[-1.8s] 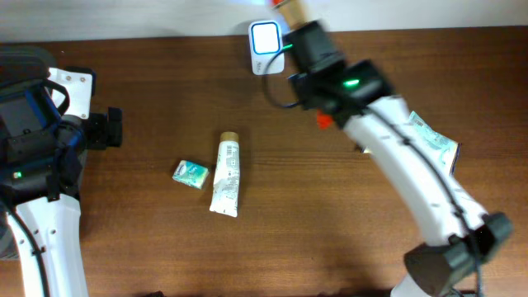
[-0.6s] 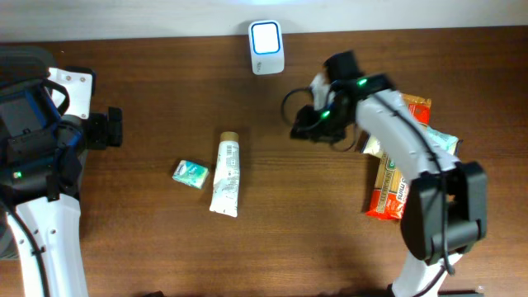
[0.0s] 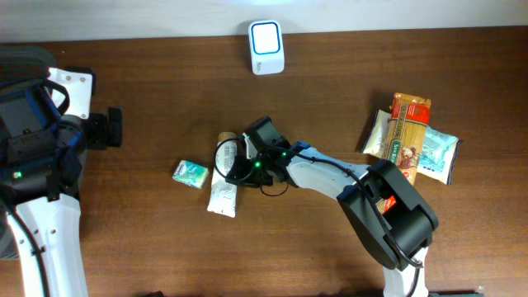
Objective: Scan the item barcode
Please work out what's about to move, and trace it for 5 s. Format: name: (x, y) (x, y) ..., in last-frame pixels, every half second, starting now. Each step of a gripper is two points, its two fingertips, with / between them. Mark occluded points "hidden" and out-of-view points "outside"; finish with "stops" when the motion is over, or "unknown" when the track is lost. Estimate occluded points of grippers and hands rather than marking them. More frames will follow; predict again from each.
white tube with gold cap: (224, 175) (277, 165) (282, 171) (275, 172) (276, 172) (273, 163) (286, 126) (296, 97) (286, 72) (284, 55) (287, 45)
robot's right gripper: (226, 179)/(231, 180) (276, 169)/(276, 169) (271, 181)/(289, 172) (265, 167)/(296, 156) (266, 186)/(286, 182) (271, 174)/(272, 174) (281, 128)/(281, 128) (291, 115)/(291, 115) (282, 99)/(282, 99) (292, 47)/(293, 47) (297, 47)/(297, 47)

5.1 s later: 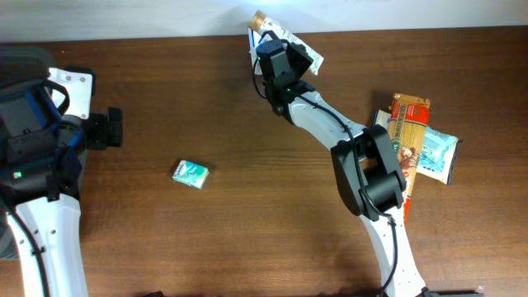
white tube with gold cap: (288, 43) (282, 51) (333, 86) (353, 126) (362, 145) stops
small teal tissue pack: (191, 174) (191, 174) (191, 174) (191, 174) (191, 174) (191, 174) (194, 174) (209, 164) (232, 147) (284, 95) (289, 70)
robot's right gripper: (297, 46)/(297, 46) (292, 54)/(292, 54) (336, 103)/(336, 103) (357, 159)/(377, 160) (254, 117)/(270, 113) (195, 163)/(207, 159) (195, 175)/(205, 172) (194, 183)/(197, 181) (239, 149)/(239, 149) (287, 105)/(287, 105) (302, 69)/(302, 69)

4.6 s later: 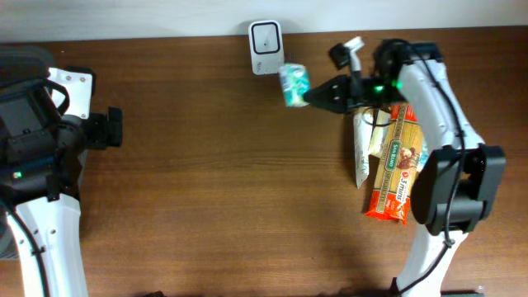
white tube with gold cap: (362, 145) (362, 145) (362, 145) (362, 145) (362, 145) (362, 145) (362, 145) (362, 145) (354, 146) (340, 147) (338, 147)
small teal tissue pack: (295, 85) (288, 66) (282, 47) (276, 29) (271, 21) (267, 28) (267, 21) (275, 32) (358, 109) (364, 138) (364, 138)
robot's right gripper: (305, 96)/(305, 96) (291, 55)/(291, 55) (287, 40)/(287, 39) (286, 36)/(286, 36) (277, 31)/(277, 31) (276, 32)/(276, 32) (274, 26)/(274, 26) (276, 39)/(276, 39) (380, 132)/(387, 133) (366, 118)/(417, 114) (403, 168)/(464, 157)

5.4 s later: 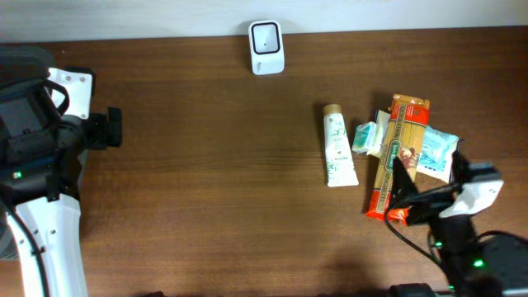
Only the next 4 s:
robot's left gripper: (59, 106)/(114, 111) (59, 106)/(114, 111) (60, 106)/(114, 111) (56, 109)/(113, 114) (104, 135)/(160, 143) (126, 185)/(174, 189) stops
robot's right gripper: (395, 159)/(449, 152) (370, 177)/(414, 171) (369, 180)/(411, 176) stops

